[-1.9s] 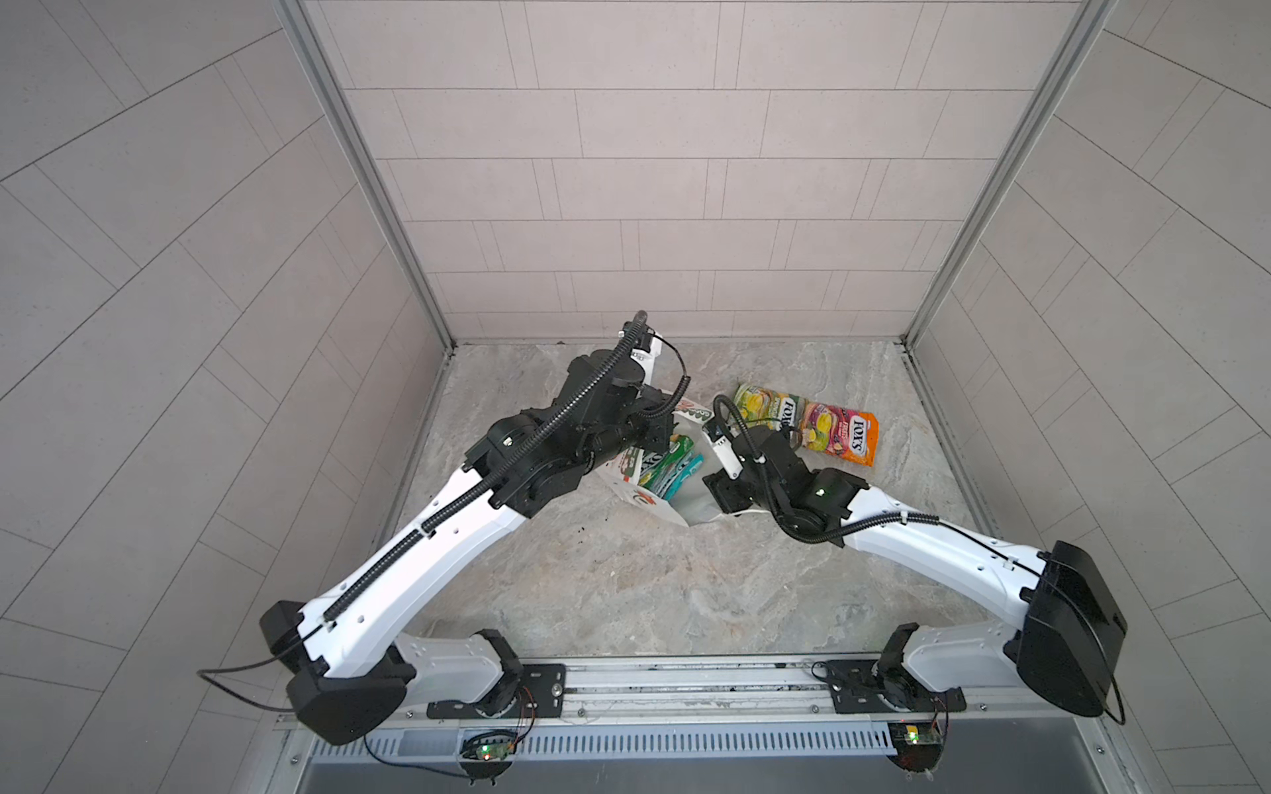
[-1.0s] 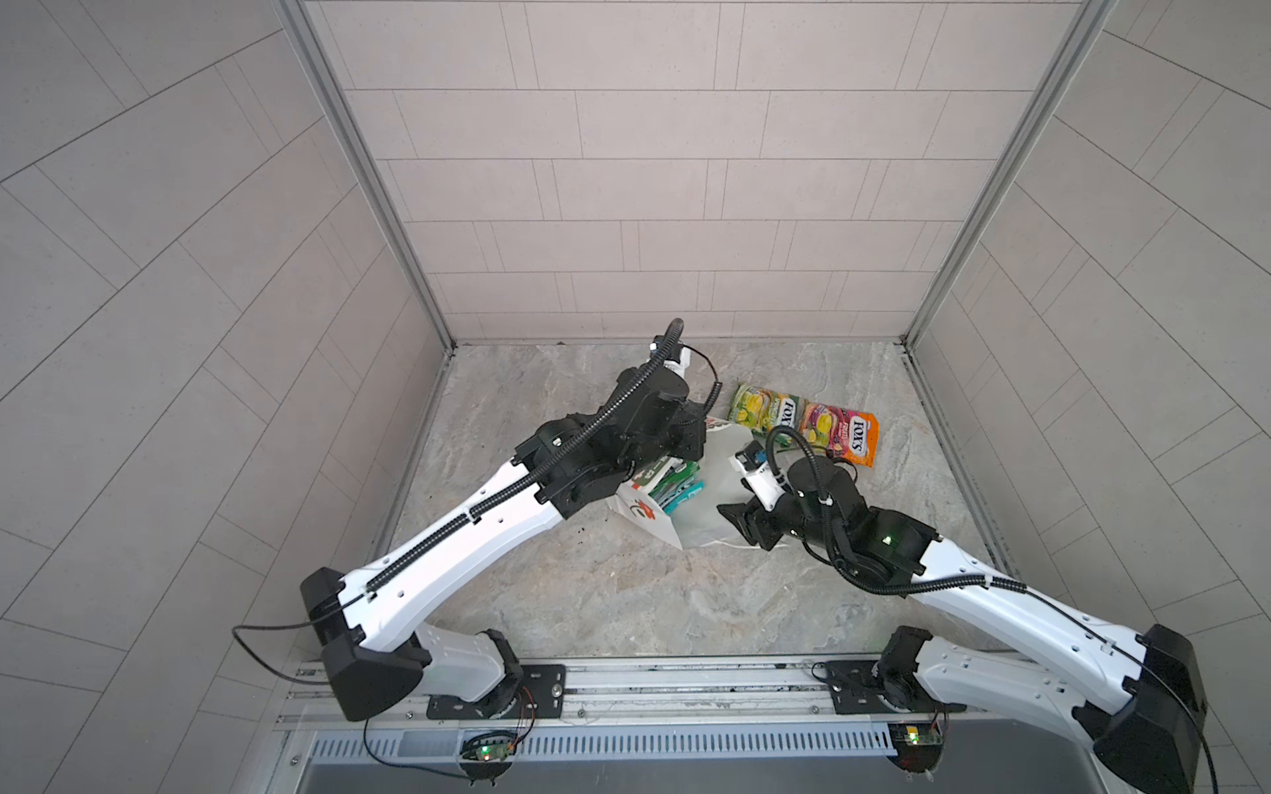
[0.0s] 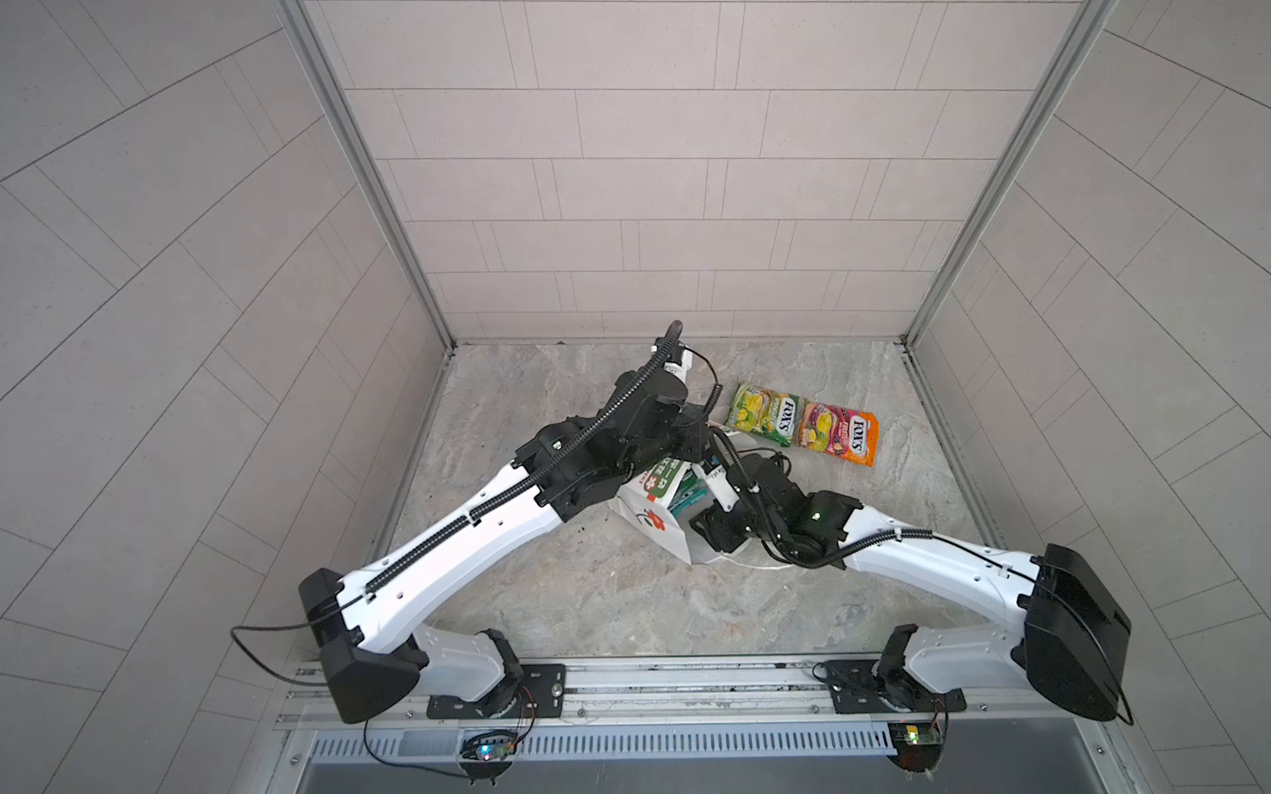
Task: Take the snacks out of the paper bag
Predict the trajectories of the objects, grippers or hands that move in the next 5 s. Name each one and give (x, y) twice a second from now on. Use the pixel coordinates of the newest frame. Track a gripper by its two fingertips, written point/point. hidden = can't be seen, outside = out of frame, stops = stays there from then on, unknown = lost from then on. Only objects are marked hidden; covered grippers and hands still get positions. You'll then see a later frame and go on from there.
green and yellow candy packet: (679, 484) (679, 483) (675, 480) (675, 480) (673, 480) (671, 480) (665, 478) (669, 482) (681, 484) (697, 480) (709, 488)
right gripper: (689, 520)/(709, 540) (679, 490)/(692, 512) (674, 474)/(684, 496) (673, 469)/(680, 491) (671, 466)/(677, 488) (669, 470)/(673, 482) (669, 472)/(671, 478) (673, 472)/(675, 478) (689, 472)/(689, 478) (709, 468)/(709, 474) (719, 478)/(719, 484)

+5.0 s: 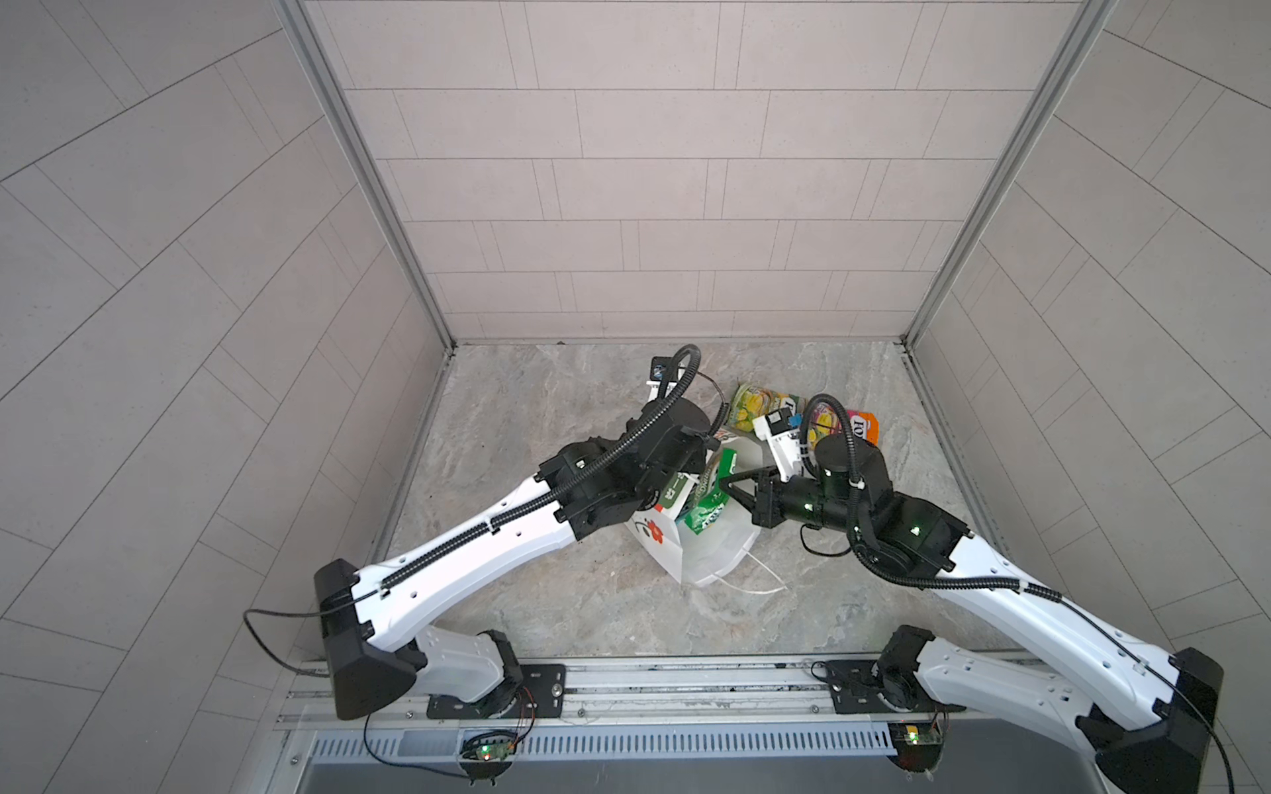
white floral paper bag: (693, 500) (691, 496) (691, 496) (691, 493) (687, 479) (682, 461) (679, 457) (679, 459) (681, 463) (691, 495) (695, 506)
green and yellow candy packet: (709, 488) (727, 476) (788, 439) (822, 449) (800, 445) (766, 431) (765, 457) (763, 476) (769, 488) stops
teal candy packet: (689, 506) (685, 502) (685, 502) (684, 502) (677, 496) (669, 488) (665, 488) (665, 488) (669, 492) (682, 505) (688, 510)
left gripper: (707, 439)/(713, 443) (707, 429)/(713, 433) (705, 427)/(711, 431) (697, 425)/(703, 429) (691, 424)/(697, 428) (686, 423)/(692, 427) (683, 423)/(689, 427) (683, 423)/(689, 427) (685, 425)/(691, 429) (698, 436)/(704, 440) (706, 436)/(712, 439)
right gripper: (719, 478)/(719, 484) (737, 466)/(737, 472) (798, 429)/(798, 435) (831, 439)/(831, 445) (804, 443)/(804, 449) (762, 443)/(764, 449) (759, 457)/(761, 463) (776, 468)/(778, 474) (790, 461)/(790, 480) (790, 448)/(808, 476) (754, 477)/(789, 511)

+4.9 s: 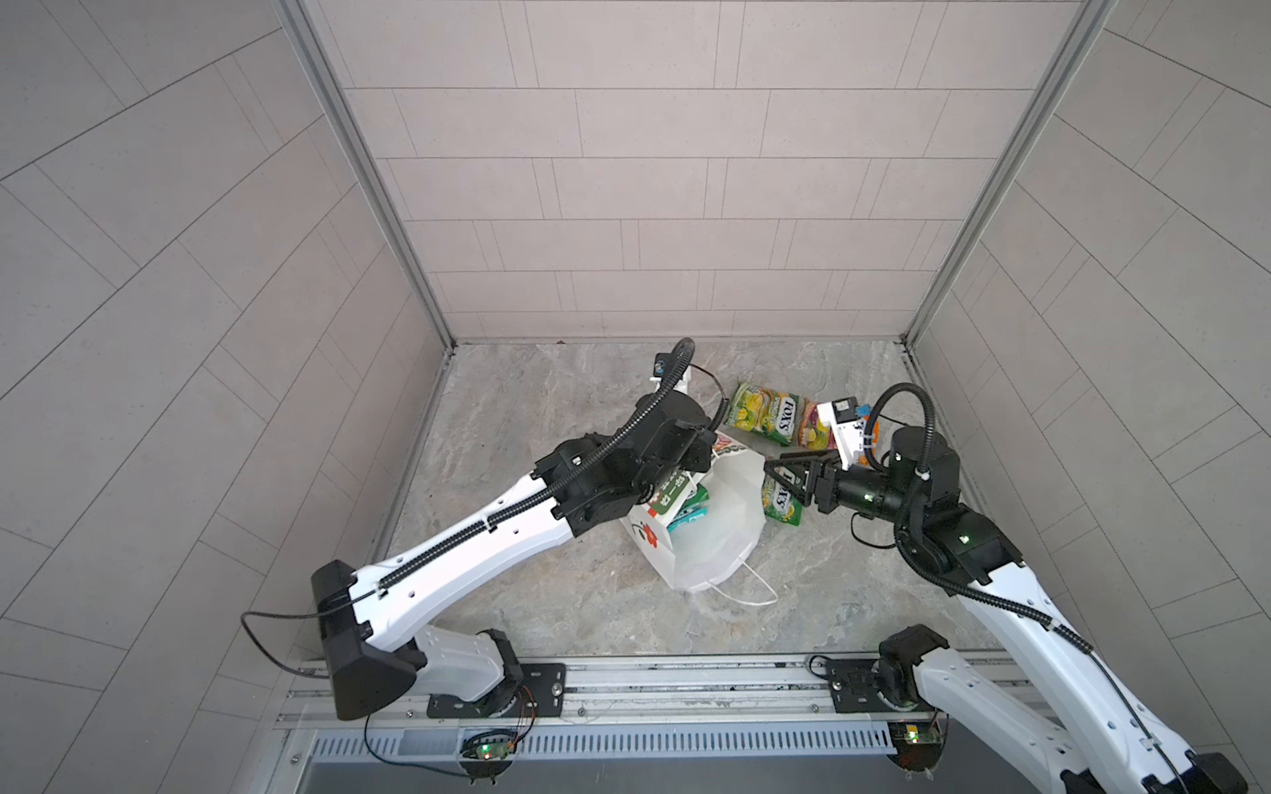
white floral paper bag: (695, 506) (693, 504) (689, 495) (687, 485) (685, 481) (685, 478) (684, 475) (683, 472) (684, 472) (688, 478) (694, 482)
green and yellow candy packet: (673, 490) (673, 486) (673, 483) (671, 477) (669, 475) (669, 473) (668, 471) hidden hidden hidden (702, 483)
teal candy packet: (687, 510) (689, 508) (689, 501) (689, 489) (685, 488) (684, 487) (682, 485) hidden hidden (684, 483) (684, 486)
right gripper: (765, 463)/(798, 498) (711, 534)/(753, 562) (703, 543)/(730, 564) (697, 505)/(716, 523) (686, 476)/(696, 498) (678, 469)/(687, 491) (674, 463)/(681, 484) (672, 463)/(676, 475) (674, 462)/(676, 468) (690, 456)/(692, 462) (713, 450)/(714, 456)

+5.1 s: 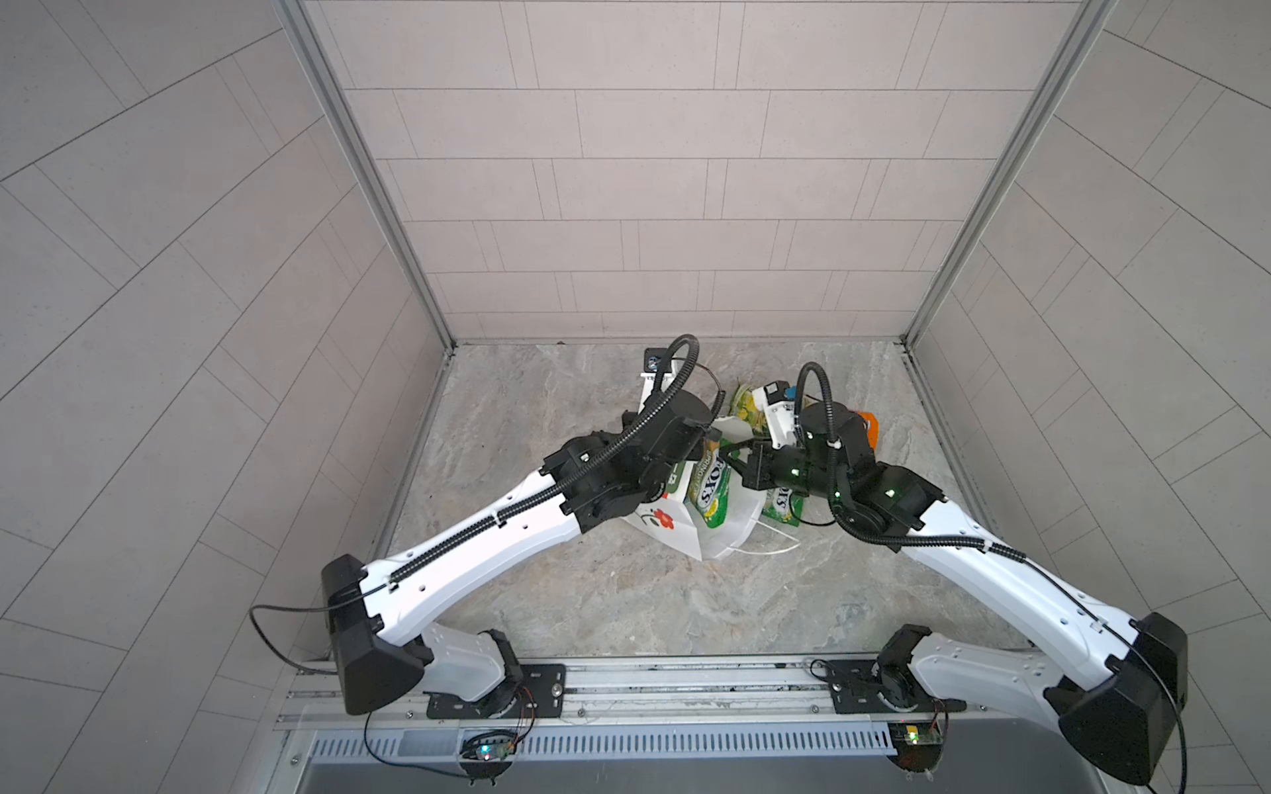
green and yellow candy packet: (709, 484) (733, 472) (790, 443) (858, 439) (850, 479) (828, 486) (822, 486) (818, 489) (825, 498) (852, 521) (856, 524)
right gripper: (719, 449)/(719, 455) (743, 439)/(745, 445) (806, 419)/(806, 425) (869, 413)/(869, 419) (854, 449)/(854, 455) (834, 457)/(834, 463) (830, 459)/(830, 465) (835, 470)/(835, 475) (842, 470)/(844, 480) (863, 462)/(867, 484) (817, 448)/(835, 477)

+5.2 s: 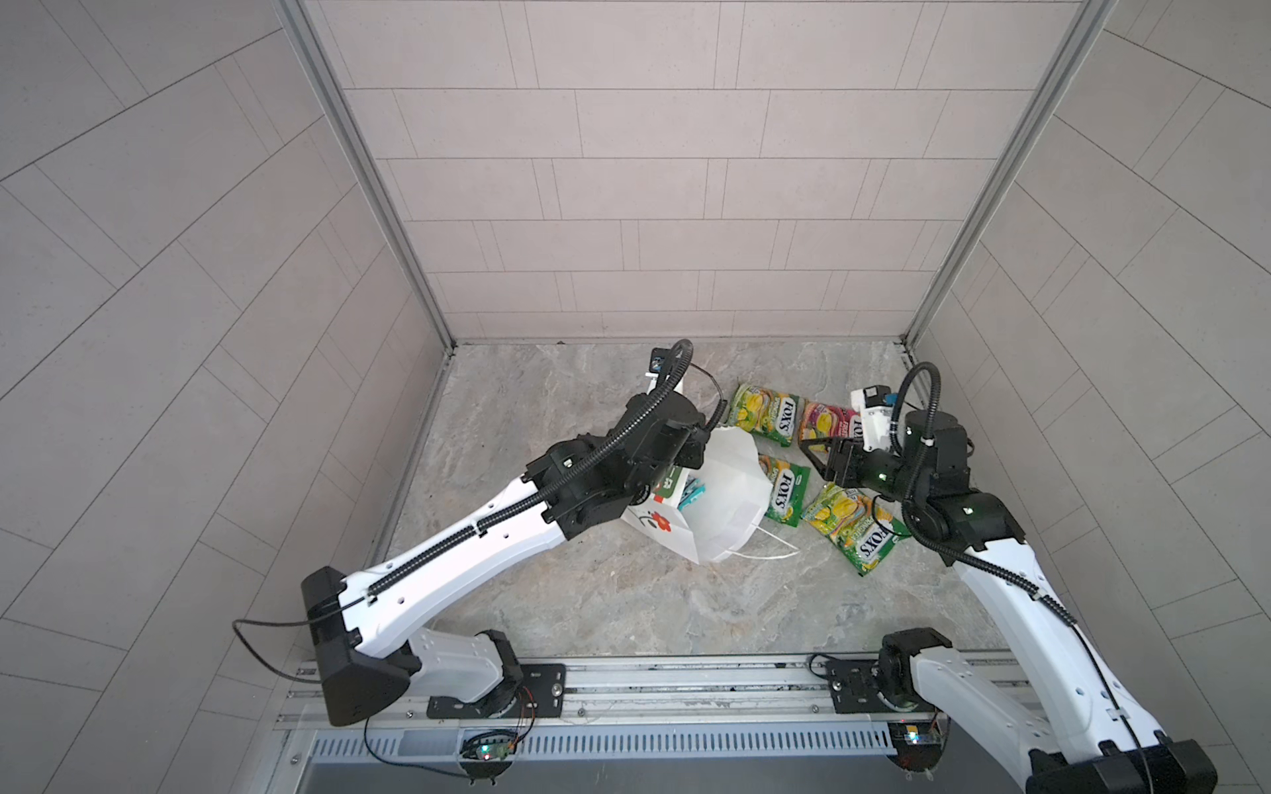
white floral paper bag: (697, 490) (692, 493) (688, 494) (686, 493) (683, 491) (679, 488) (675, 485) (669, 482) (663, 479) (656, 477) (650, 482)
right gripper: (798, 443)/(822, 474) (731, 506)/(767, 532) (694, 536)/(727, 557) (684, 515)/(707, 536) (677, 491)/(693, 515) (671, 484)/(683, 508) (666, 477)/(673, 501) (661, 475)/(666, 497) (657, 477)/(661, 496) stops

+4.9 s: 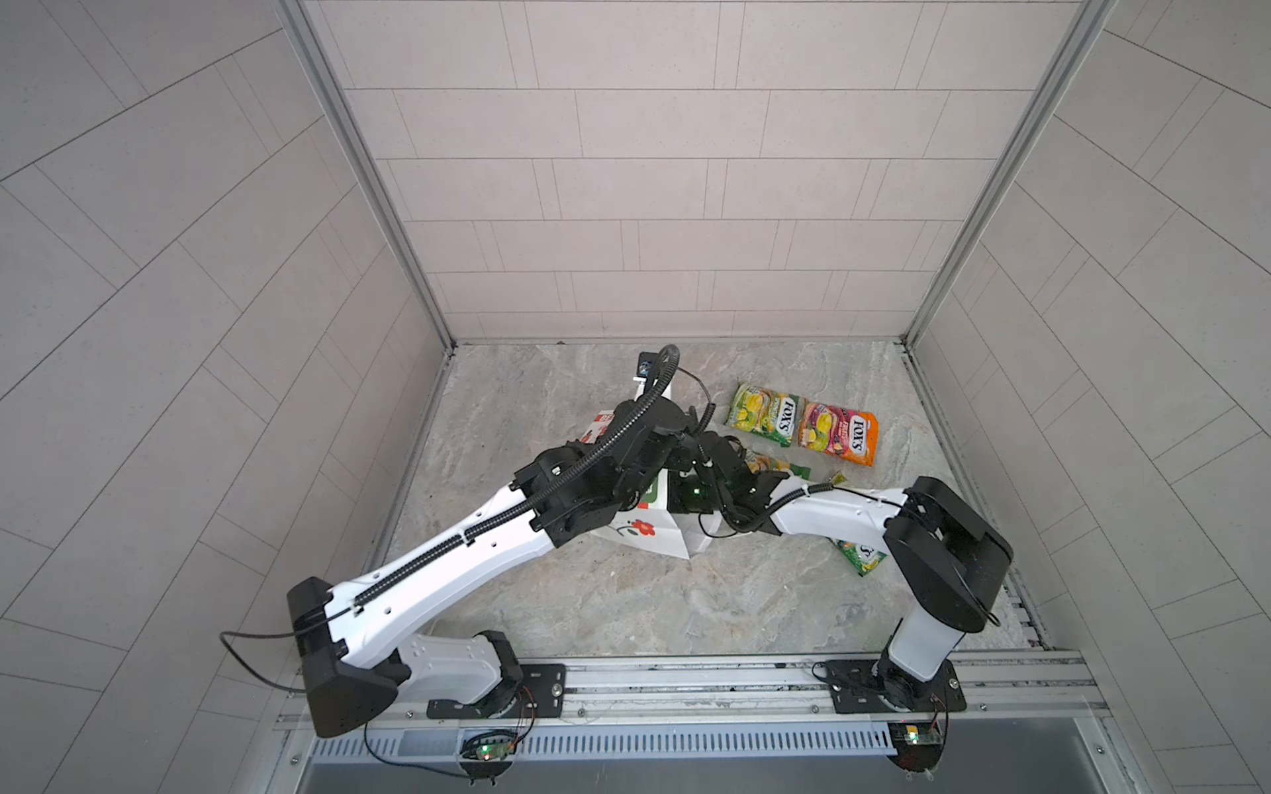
white floral paper bag: (649, 480) (651, 486) (651, 488) (628, 480) (594, 470) (602, 474) stops
teal candy packet: hidden (661, 490) (683, 492) (695, 506) (669, 500) (671, 506) (670, 504) (676, 500) (707, 489) (765, 486) (769, 534)
right gripper: (651, 484)/(653, 490) (667, 476)/(669, 482) (697, 470)/(699, 476) (715, 439)/(719, 447) (719, 488)/(733, 504) (690, 506)/(703, 520) (676, 509)/(680, 515) (686, 503)/(688, 509) (718, 494)/(720, 500) (776, 494)/(778, 500) (773, 534)/(775, 540)

